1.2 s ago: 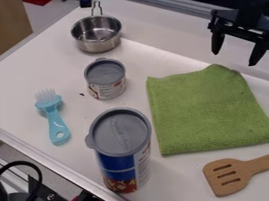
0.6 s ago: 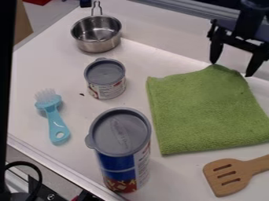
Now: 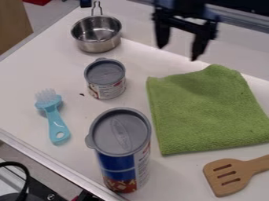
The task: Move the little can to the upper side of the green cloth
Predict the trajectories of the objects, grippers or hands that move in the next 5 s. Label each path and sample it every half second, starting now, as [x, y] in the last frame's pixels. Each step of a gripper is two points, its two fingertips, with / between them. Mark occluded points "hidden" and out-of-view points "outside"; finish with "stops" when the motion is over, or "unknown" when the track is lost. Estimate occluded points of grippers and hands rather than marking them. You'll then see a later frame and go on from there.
small can with grey lid: [106, 79] [106, 79] [106, 79] [106, 79] [106, 79] [106, 78] [109, 76] [122, 70] [141, 63] [158, 57] [174, 50]
black robot gripper: [161, 48]/[193, 60] [111, 56]/[138, 71] [74, 63]/[97, 79] [57, 69]/[77, 86] [54, 78]/[75, 95] [62, 83]/[87, 97] [74, 83]/[99, 97] [92, 74]/[114, 89] [111, 65]/[132, 79] [129, 58]/[150, 71] [146, 54]/[168, 65]

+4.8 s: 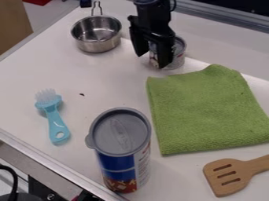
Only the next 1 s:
small can with grey lid: [168, 52] [186, 48] [198, 45]
black robot gripper: [140, 56]/[161, 68] [157, 52]/[180, 64] [168, 54]/[192, 65]

